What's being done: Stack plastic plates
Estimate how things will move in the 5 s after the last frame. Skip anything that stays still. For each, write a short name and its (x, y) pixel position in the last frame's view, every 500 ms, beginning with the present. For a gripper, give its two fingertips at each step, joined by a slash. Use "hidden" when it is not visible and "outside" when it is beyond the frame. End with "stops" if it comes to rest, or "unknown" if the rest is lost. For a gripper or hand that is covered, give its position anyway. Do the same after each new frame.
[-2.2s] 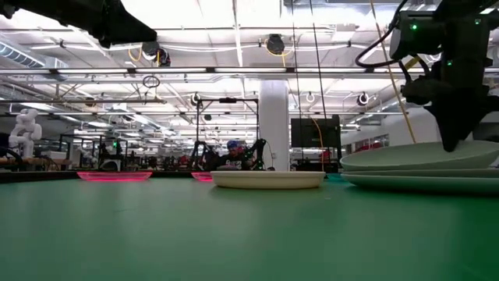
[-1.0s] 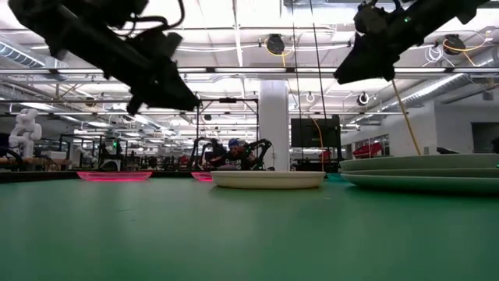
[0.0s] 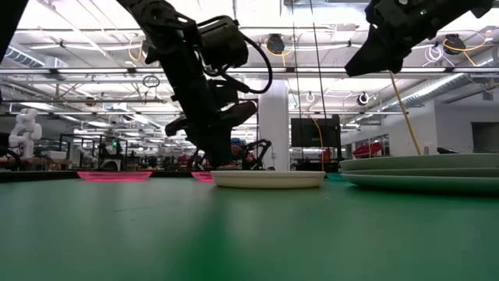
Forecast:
cream plastic plate: (268, 180) (262, 180) (259, 180) (259, 180) (259, 180) (259, 180) (258, 180) (264, 180) (256, 173) (253, 164) (264, 160)
robot's left gripper: (223, 160)/(229, 160) (213, 162)/(219, 162) (212, 151)/(218, 151) (213, 150)/(218, 151) (215, 147)/(218, 147) (209, 149)/(221, 151) (212, 167)/(224, 169) (219, 178)/(227, 180) (226, 161)/(226, 161) (229, 143)/(230, 143) (239, 134)/(239, 134)
robot's right gripper: (346, 69)/(348, 74) (346, 69)/(349, 75) (346, 69)/(349, 75) (346, 69)/(349, 75) (346, 69)/(349, 75) (346, 69)/(349, 75) (346, 70)/(349, 75) (348, 72)/(351, 78) (333, 93)/(338, 99) (301, 118)/(304, 121) (287, 142)/(293, 145)

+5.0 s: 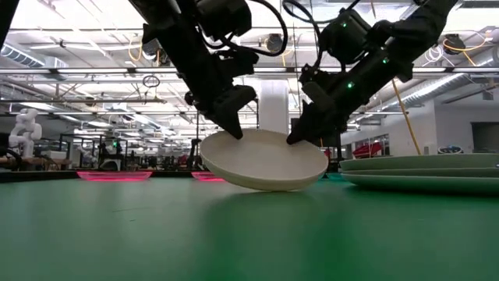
cream plastic plate: (264, 160) (269, 157) (265, 144) (292, 104) (396, 108) (413, 117) (408, 148) hidden hidden hidden hidden
robot's left gripper: (239, 134)/(239, 134) (245, 129)/(246, 130) (241, 114)/(247, 116) (224, 63)/(230, 65) (196, 58)/(199, 57) (191, 51)/(194, 49) (191, 51)/(194, 49) (191, 51)/(194, 49) (192, 58)/(195, 58) (187, 71)/(191, 74) (177, 82)/(182, 86)
robot's right gripper: (287, 142)/(293, 145) (280, 139)/(282, 141) (280, 138)/(280, 139) (294, 123)/(295, 124) (380, 123)/(380, 123) (398, 123)/(398, 123) (412, 149)/(413, 149) (405, 144)/(412, 147) (358, 130)/(360, 134) (408, 174)/(408, 174) (396, 143)/(397, 143)

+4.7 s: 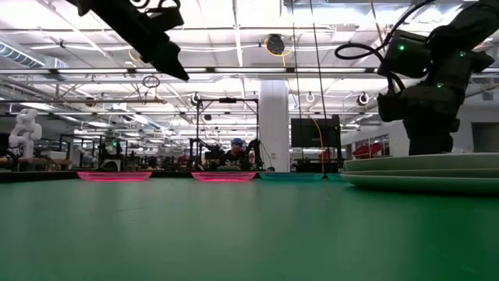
robot's left gripper: (184, 74)/(188, 78) (178, 85)/(183, 88) (196, 106)/(197, 106) (213, 149)/(214, 154) (214, 155)/(217, 158) (190, 152)/(198, 150) (190, 169)/(198, 167) (193, 171)/(201, 169) (195, 174)/(203, 173) (196, 174)/(205, 173) (199, 174)/(201, 173)
robot's right gripper: (418, 175)/(418, 176) (355, 113)/(356, 113) (314, 80)/(314, 80) (315, 74)/(315, 74) (315, 74)/(315, 74) (316, 79)/(316, 79) stops

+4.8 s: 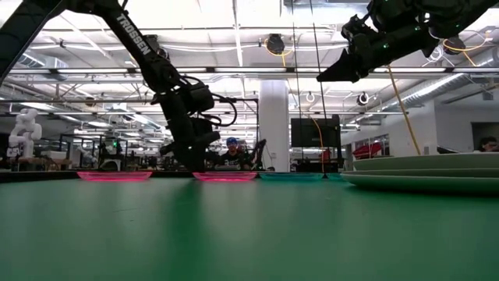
robot's left gripper: (198, 174)/(203, 173) (200, 173)/(201, 173) (204, 153)/(205, 153) (205, 142)/(206, 142) (201, 154)/(201, 154) (203, 160)/(203, 160) (198, 165)/(198, 165) (199, 164)/(199, 164) (198, 144)/(198, 144) (189, 114)/(189, 114) (185, 116)/(185, 116)
robot's right gripper: (316, 79)/(316, 79) (316, 79)/(316, 79) (311, 85)/(311, 85) (280, 102)/(280, 102) (273, 122)/(273, 122) (260, 143)/(262, 144) (256, 164)/(267, 171) (250, 169)/(260, 175) (254, 146)/(265, 149) (252, 171)/(264, 174) (248, 175)/(259, 178)

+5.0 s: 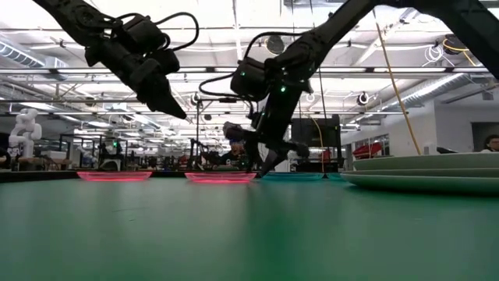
translucent pink plastic plate: (221, 177) (216, 177) (212, 178) (205, 178) (207, 173) (220, 159) (283, 111) (367, 123) (409, 148) hidden hidden
robot's left gripper: (185, 116)/(185, 116) (185, 117)/(185, 117) (185, 117)/(185, 117) (183, 118)/(183, 118) (186, 116)/(186, 116) (187, 115)/(187, 115) (192, 109)/(192, 109) (196, 104)/(196, 104) (200, 101)/(200, 101) (202, 98)/(202, 98) (206, 94)/(206, 94)
robot's right gripper: (248, 175)/(259, 178) (244, 180)/(254, 183) (244, 180)/(248, 181) (236, 175)/(236, 175) (234, 169)/(234, 169) (244, 149)/(244, 149) (294, 97)/(294, 97) (374, 120)/(374, 120) (418, 144)/(418, 144) (415, 143)/(418, 145) (352, 106)/(356, 111)

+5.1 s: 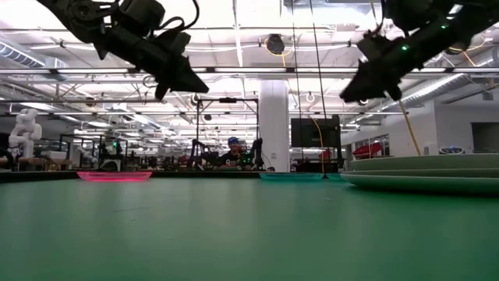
robot's left gripper: (208, 89)/(208, 89) (246, 84)/(246, 84) (260, 143)/(260, 143) (258, 149)/(264, 147) (256, 151)/(265, 148) (244, 128)/(252, 130) (218, 98)/(225, 99) (192, 56)/(197, 54) (174, 46)/(178, 44) (164, 45)/(168, 42) (158, 52)/(163, 51)
robot's right gripper: (340, 97)/(344, 101) (338, 93)/(341, 95) (342, 86)/(345, 88) (341, 85)/(345, 87) (340, 82)/(344, 85) (336, 88)/(339, 90) (303, 99)/(306, 101) (288, 138)/(290, 138) (282, 154)/(284, 153) (279, 162)/(281, 160) (275, 159)/(278, 156)

